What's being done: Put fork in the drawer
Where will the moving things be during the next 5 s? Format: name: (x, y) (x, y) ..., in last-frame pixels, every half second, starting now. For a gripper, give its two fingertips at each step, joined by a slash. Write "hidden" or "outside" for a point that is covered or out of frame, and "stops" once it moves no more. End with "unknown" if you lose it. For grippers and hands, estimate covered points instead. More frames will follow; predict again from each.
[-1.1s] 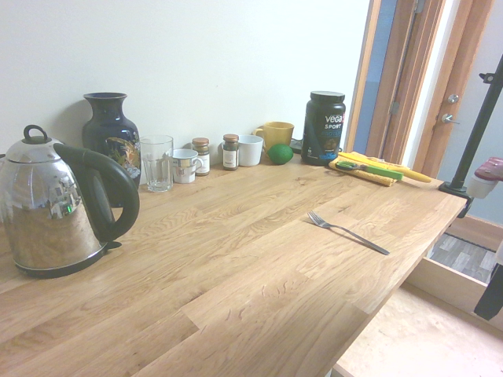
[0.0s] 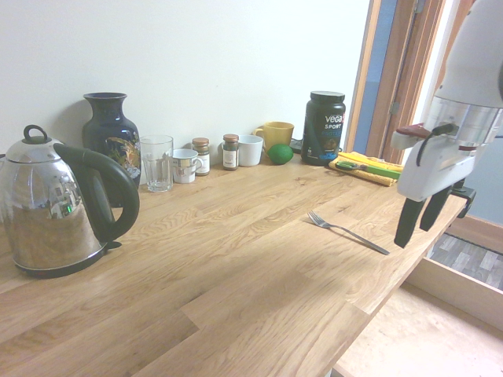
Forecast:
silver metal fork: (347, 232) (347, 232) (347, 232) (347, 232) (347, 232) (347, 232) (346, 233) (343, 233) (340, 228) (338, 223) (358, 214)
robot gripper: (400, 247)/(424, 230) (368, 237)/(394, 222) (346, 231)/(373, 218) (334, 231)/(360, 219) (324, 235)/(351, 223) (321, 237)/(344, 226) (325, 237)/(341, 229) (326, 236)/(337, 231) (327, 230)/(334, 227) (327, 225)/(331, 222) (347, 215)/(351, 214)

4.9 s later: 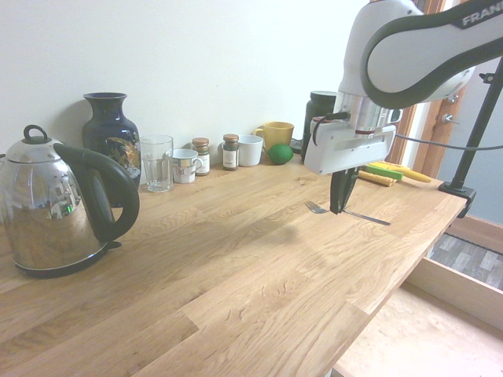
silver metal fork: (346, 212) (406, 221) (470, 258) (494, 286) (501, 321) (501, 350) (501, 368) (501, 375) stops
robot gripper: (336, 214)/(340, 212) (391, 222)/(395, 220) (453, 260)/(457, 257) (480, 288)/(484, 285) (496, 324)/(499, 320) (501, 352)/(501, 348) (498, 369)/(501, 366) (501, 375)/(501, 375) (498, 375)/(501, 375) (491, 375)/(501, 375) (482, 375)/(501, 372)

